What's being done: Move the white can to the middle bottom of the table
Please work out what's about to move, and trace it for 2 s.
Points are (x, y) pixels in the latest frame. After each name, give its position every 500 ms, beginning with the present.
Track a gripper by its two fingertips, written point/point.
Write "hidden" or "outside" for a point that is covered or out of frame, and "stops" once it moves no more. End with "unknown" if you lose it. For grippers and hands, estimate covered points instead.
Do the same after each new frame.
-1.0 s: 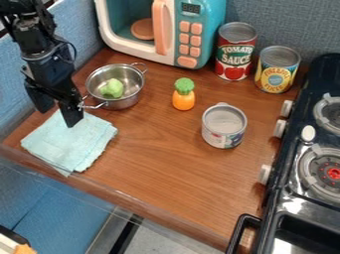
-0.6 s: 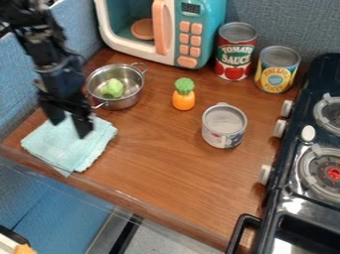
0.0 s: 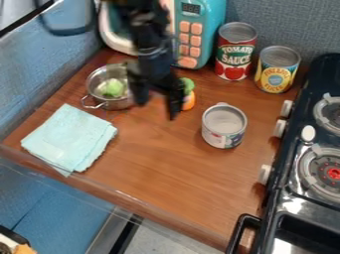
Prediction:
short white can: (224, 126) (224, 126) (224, 126) (218, 136) (189, 154)
black robot gripper: (141, 104)/(172, 119) (202, 94)/(235, 107) (228, 104)/(260, 117) (216, 118)/(247, 133) (185, 135)/(215, 152)

